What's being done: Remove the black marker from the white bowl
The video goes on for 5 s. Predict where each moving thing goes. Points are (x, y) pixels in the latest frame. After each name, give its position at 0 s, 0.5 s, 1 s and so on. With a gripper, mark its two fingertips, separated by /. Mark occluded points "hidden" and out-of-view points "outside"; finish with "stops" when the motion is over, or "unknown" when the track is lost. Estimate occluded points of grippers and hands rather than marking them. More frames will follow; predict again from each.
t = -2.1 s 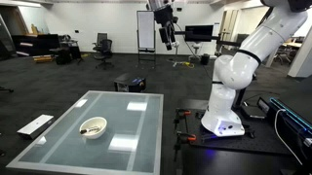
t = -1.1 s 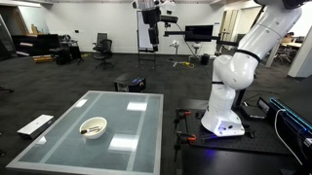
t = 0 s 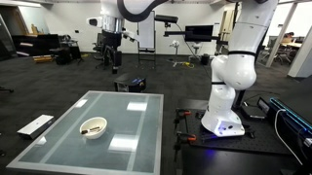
gripper: (105, 66)/(113, 73) (102, 74)/(112, 80) (100, 75)/(110, 82) (93, 87)/(104, 96) (94, 101)/(108, 108) (97, 109)/(111, 115) (97, 109)/(111, 115) (94, 115)/(108, 121) (92, 119)/(103, 124) (90, 121)/(100, 125) (89, 125)/(98, 129)

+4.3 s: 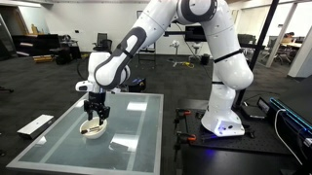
black marker: (91, 130) (91, 130) (91, 130) (91, 130) (90, 129) (94, 121) (99, 109) (105, 97) (119, 94) (126, 100) (128, 108)
gripper: (91, 119)/(101, 124) (89, 124)/(99, 127) (88, 127)/(97, 131) (89, 129)/(95, 132) (89, 130)/(92, 131) (85, 126)/(88, 127) (85, 116)/(87, 117) (100, 98)/(101, 100) (119, 92)/(119, 94) (126, 100)/(126, 102) (128, 108)/(128, 110)

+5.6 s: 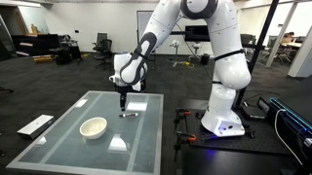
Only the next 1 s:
gripper: (124, 103)/(124, 110) (120, 92)/(119, 100) (119, 86)/(119, 95)

